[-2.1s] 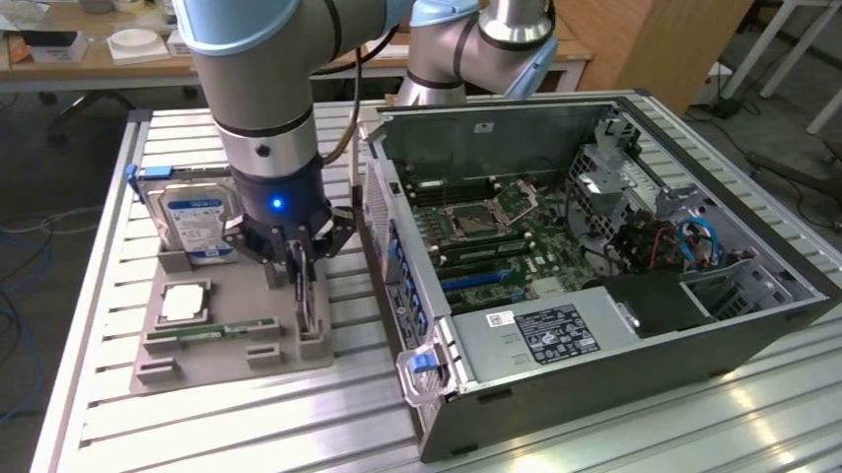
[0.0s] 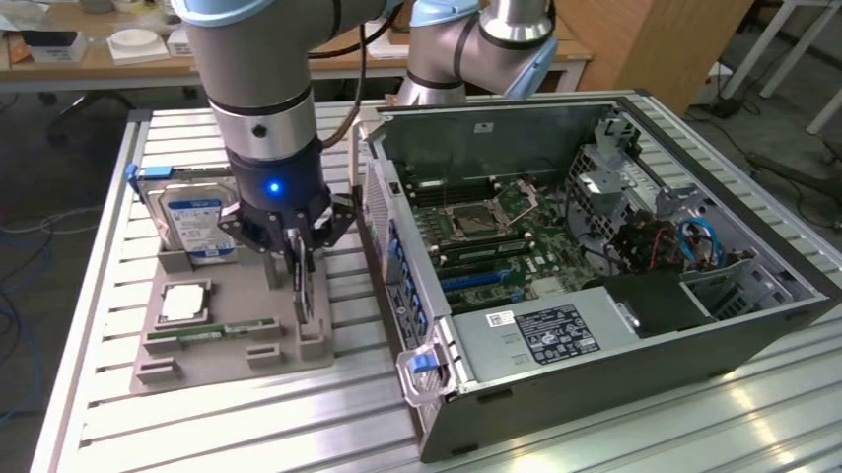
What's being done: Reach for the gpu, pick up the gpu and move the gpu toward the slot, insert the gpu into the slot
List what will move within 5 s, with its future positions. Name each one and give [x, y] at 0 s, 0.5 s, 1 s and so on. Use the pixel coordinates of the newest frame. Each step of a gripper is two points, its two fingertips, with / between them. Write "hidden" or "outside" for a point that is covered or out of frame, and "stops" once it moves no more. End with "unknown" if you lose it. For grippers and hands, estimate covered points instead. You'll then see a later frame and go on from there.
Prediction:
graphics card: [303, 277] [301, 272] [301, 269] [300, 265] [299, 261] [298, 256] [297, 251] [297, 244] [296, 236] [295, 228] [294, 220]
gripper: [310, 267]/[295, 269] [310, 264]/[294, 265] [309, 260]/[294, 261] [309, 255]/[293, 257] [308, 252]/[292, 253] [308, 247]/[292, 248] [307, 241]/[290, 242] [306, 233]/[289, 235] [305, 226]/[288, 227] [304, 218]/[287, 219] [303, 209]/[285, 210]

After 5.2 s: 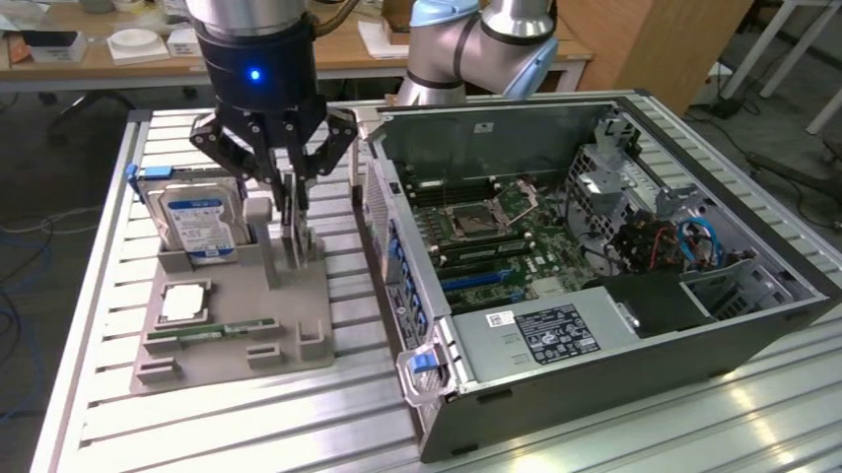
graphics card: [293, 217] [292, 207] [291, 198] [291, 190] [291, 185] [298, 182] [310, 181] [317, 176] [323, 171] [335, 167] [346, 164]
gripper: [302, 205]/[285, 206] [301, 196]/[283, 197] [300, 186]/[281, 187] [299, 177]/[280, 178] [299, 170]/[280, 171] [308, 169]/[289, 170] [319, 168]/[300, 169] [329, 166]/[311, 167] [330, 159]/[312, 160] [341, 156]/[323, 157] [352, 153]/[334, 154]

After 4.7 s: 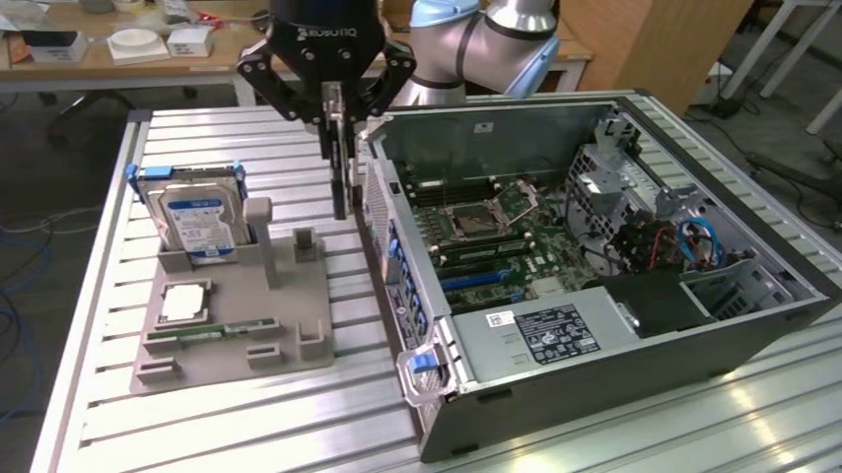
graphics card: [339, 166] [351, 163] [361, 161] [370, 159] [379, 158] [388, 156] [402, 154] [418, 152] [435, 150] [452, 148] [468, 146]
gripper: [346, 155]/[328, 156] [357, 152]/[338, 153] [368, 149]/[349, 150] [374, 148]/[356, 149] [381, 146]/[363, 147] [393, 144]/[375, 145] [405, 142]/[388, 143] [420, 140]/[402, 142] [437, 139]/[421, 140] [453, 137]/[437, 138] [469, 136]/[453, 137]

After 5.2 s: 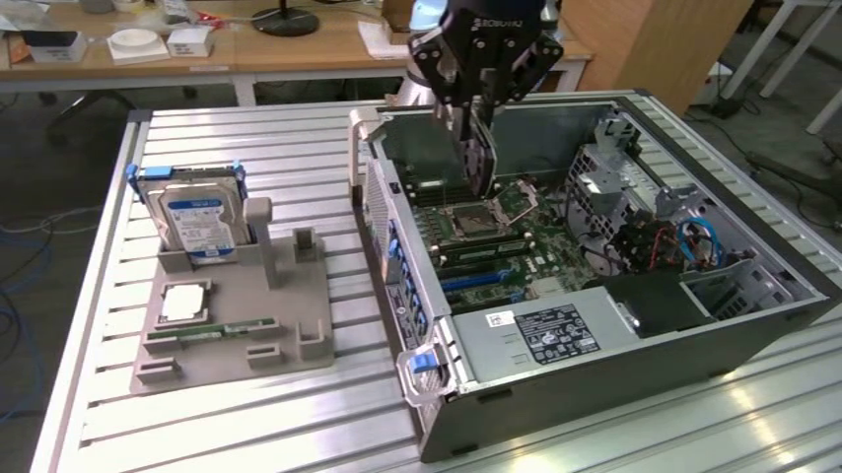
graphics card: [475, 145] [491, 142] [507, 139] [524, 137] [538, 135] [549, 134] [556, 133] stops
gripper: [475, 136]/[459, 137] [492, 134]/[477, 135] [509, 133]/[493, 134] [526, 131]/[511, 132] [543, 130]/[528, 131] [556, 129]/[542, 129] [566, 128]/[552, 129] stops

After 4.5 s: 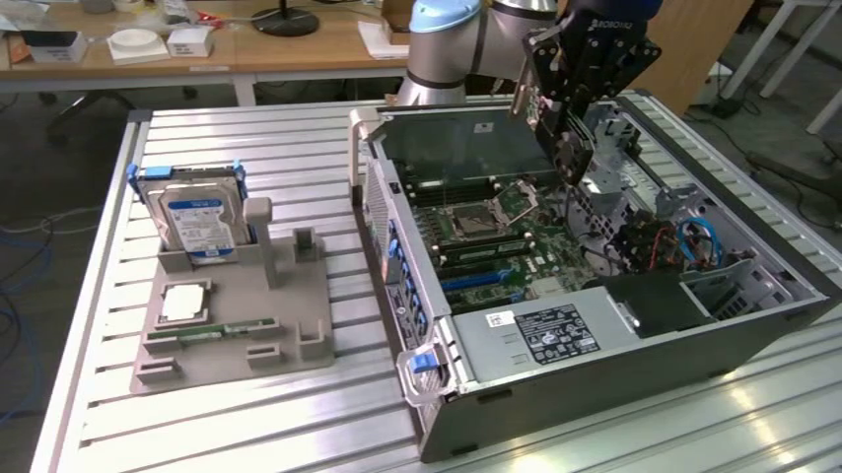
graphics card: [558, 133] [557, 133] [556, 132] [554, 131] [552, 130] [550, 130] [549, 129] [546, 128] stops

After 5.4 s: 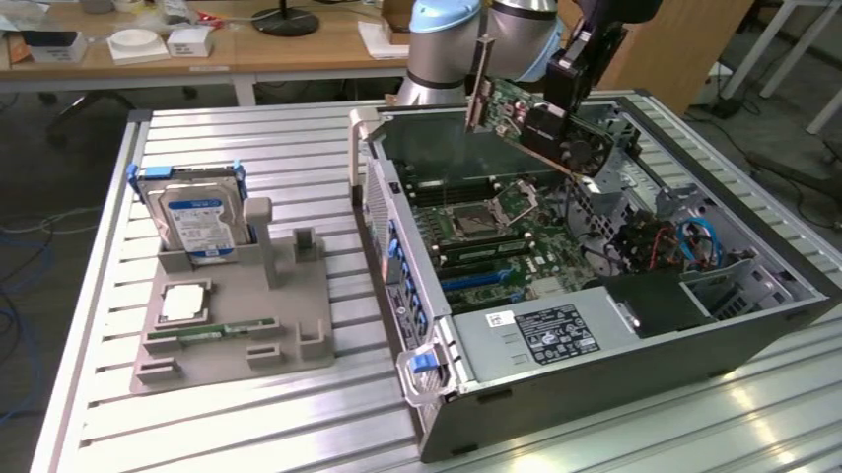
graphics card: [539, 126] [538, 126] [538, 127] [537, 127] [535, 128] [534, 129] [534, 130] [533, 132] [532, 135] [531, 140] [529, 145]
gripper: [557, 126]/[550, 133] [556, 127]/[551, 133] [555, 127]/[551, 134] [554, 127]/[551, 135] [553, 127]/[551, 135] [553, 128]/[552, 136] [552, 128]/[552, 137] [551, 129]/[552, 138] [550, 130]/[552, 139] [548, 133]/[552, 142] [546, 140]/[550, 149]

